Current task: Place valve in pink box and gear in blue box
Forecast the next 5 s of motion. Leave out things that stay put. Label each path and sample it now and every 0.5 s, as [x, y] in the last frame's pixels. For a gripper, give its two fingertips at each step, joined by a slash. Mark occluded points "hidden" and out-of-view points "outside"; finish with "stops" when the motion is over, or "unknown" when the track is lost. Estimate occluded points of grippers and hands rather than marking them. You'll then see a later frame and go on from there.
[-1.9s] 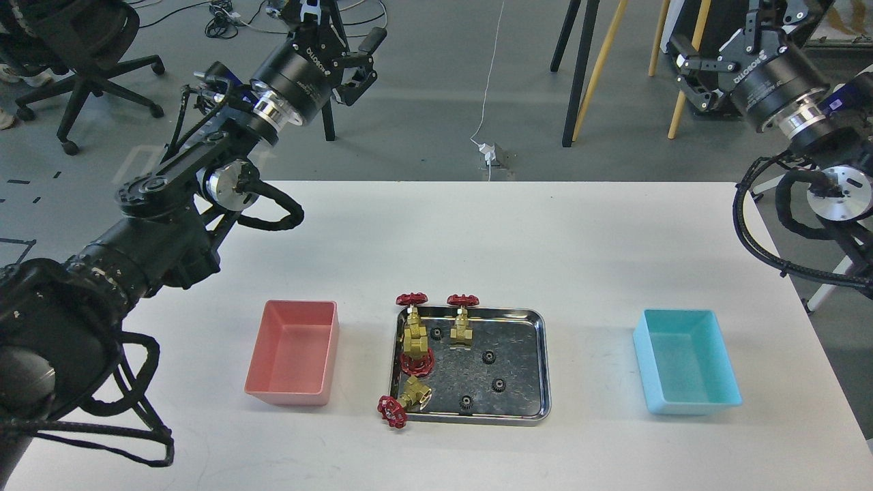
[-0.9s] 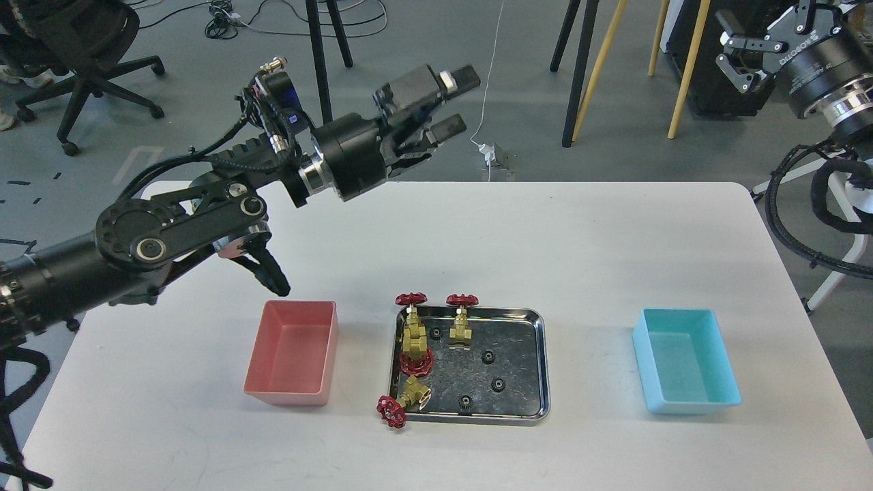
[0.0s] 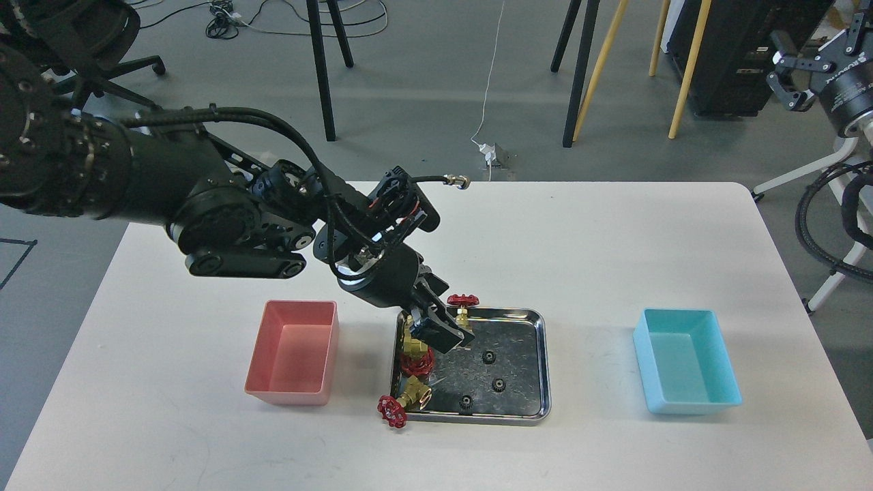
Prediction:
brass valve with red handwheel: [417, 357] [417, 357] [417, 357] [417, 357] [417, 357] [417, 359] [415, 357] [407, 284] [317, 301] [288, 323] [276, 333]
robot's left gripper: [459, 338]/[434, 293] [438, 345]/[413, 303] [423, 356]/[398, 317] [411, 360]/[391, 329] [411, 362]/[394, 335] [407, 358]/[399, 346] [400, 355]/[395, 348] [399, 294]/[393, 288] [301, 295]/[296, 289] [271, 336]/[265, 331] [261, 339]/[254, 334]
robot's right gripper: outside/[775, 30] outside/[787, 37] outside/[786, 40] outside/[784, 52] [849, 4]/[784, 61] [852, 3]/[786, 60] [853, 3]/[786, 60] outside/[783, 50] outside/[786, 26] outside/[786, 25] outside

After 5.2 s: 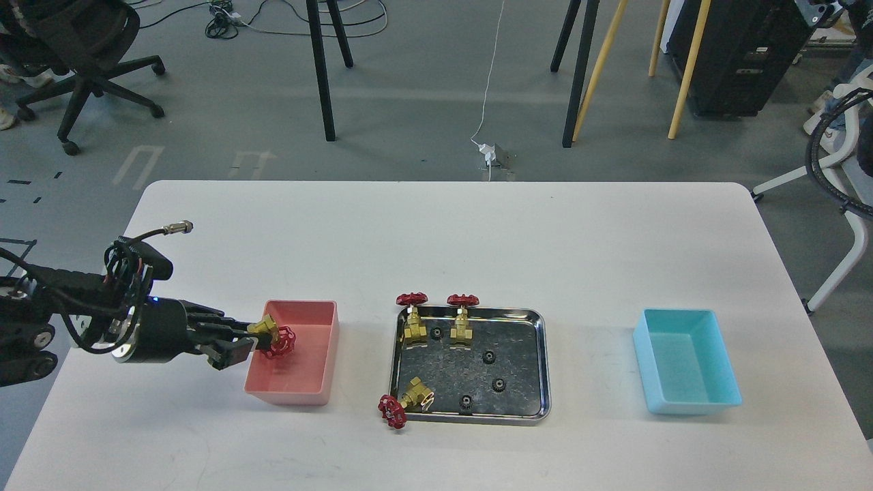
brass valve with red handwheel: [271, 337] [290, 365] [311, 375] stops
robot's left gripper: [259, 344]/[249, 336] [279, 354]/[263, 340] [295, 276]/[272, 264] [388, 99]/[380, 128] outside/[452, 11] [442, 1]/[462, 54] [441, 17]/[461, 69] [444, 21]/[464, 72] [447, 24]/[467, 75] [445, 28]/[465, 79] [443, 37]/[463, 86]
robot's right gripper: outside outside outside/[673, 22] [494, 187]/[526, 189] [507, 381]/[529, 338] [492, 400]/[507, 361] [474, 397]/[483, 362] [496, 395]/[503, 361] [491, 396]/[498, 364] [488, 401]/[493, 372] [487, 396]/[491, 376]

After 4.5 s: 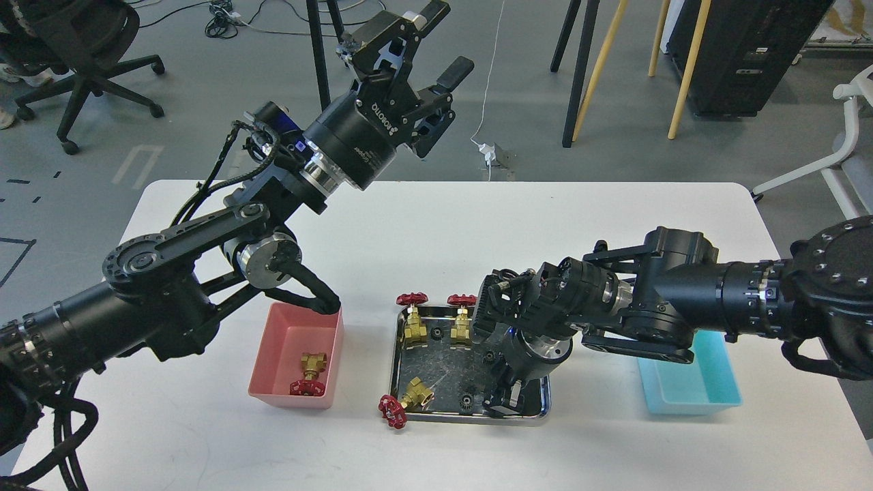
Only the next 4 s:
small black gear: hidden hidden [484, 378] [551, 322] [669, 309] [679, 339] [681, 348] stops
robot's left gripper: [445, 30]/[465, 80] [443, 37]/[463, 86] [442, 39]/[463, 88] [446, 46]/[467, 95] [476, 49]/[497, 99] [482, 53]/[502, 103] [471, 49]/[490, 99] [392, 50]/[414, 98] unknown
robot's right gripper: [488, 401]/[493, 372] [487, 395]/[491, 376] [487, 386]/[488, 380] [522, 287]/[524, 282] [655, 313]/[660, 307] [669, 333]/[690, 309] [662, 232]/[700, 217] [708, 17]/[686, 78] unknown

